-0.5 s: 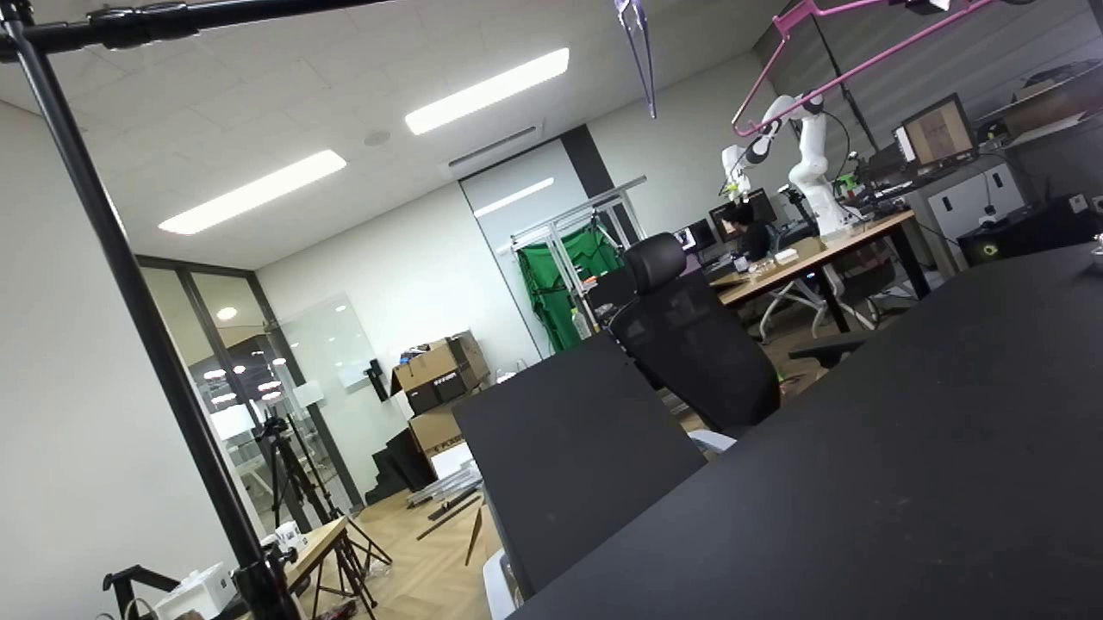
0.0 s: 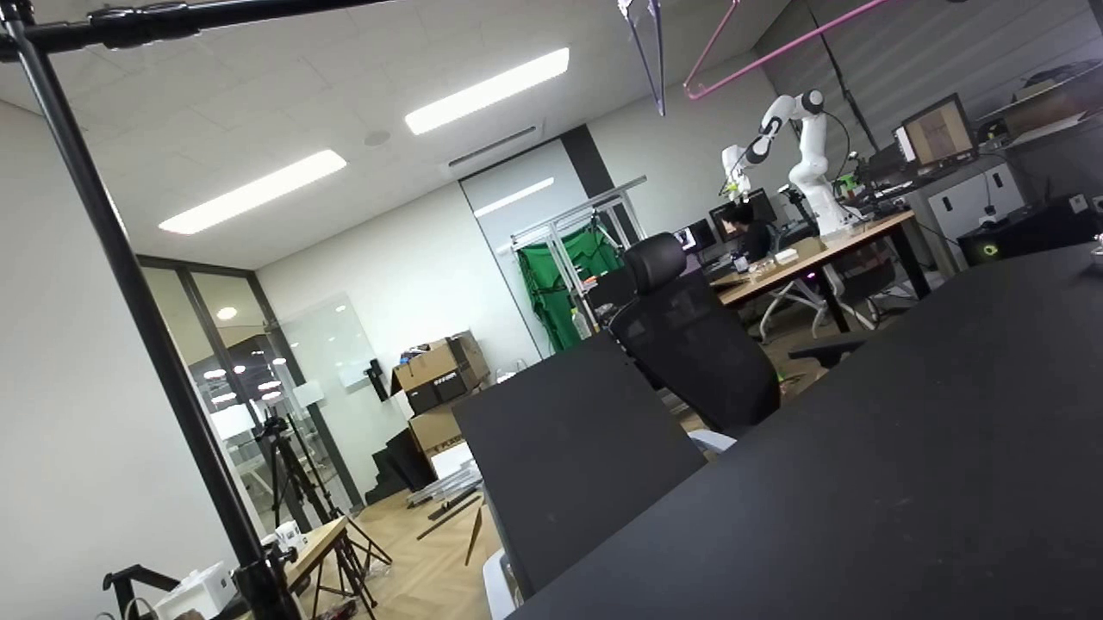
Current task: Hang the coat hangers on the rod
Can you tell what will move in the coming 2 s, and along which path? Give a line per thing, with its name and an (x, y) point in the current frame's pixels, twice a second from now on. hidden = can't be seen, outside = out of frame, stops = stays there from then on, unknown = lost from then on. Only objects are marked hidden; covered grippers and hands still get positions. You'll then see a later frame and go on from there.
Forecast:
pink coat hanger: (776, 21) (735, 14) (720, 15) (737, 20) (744, 27)

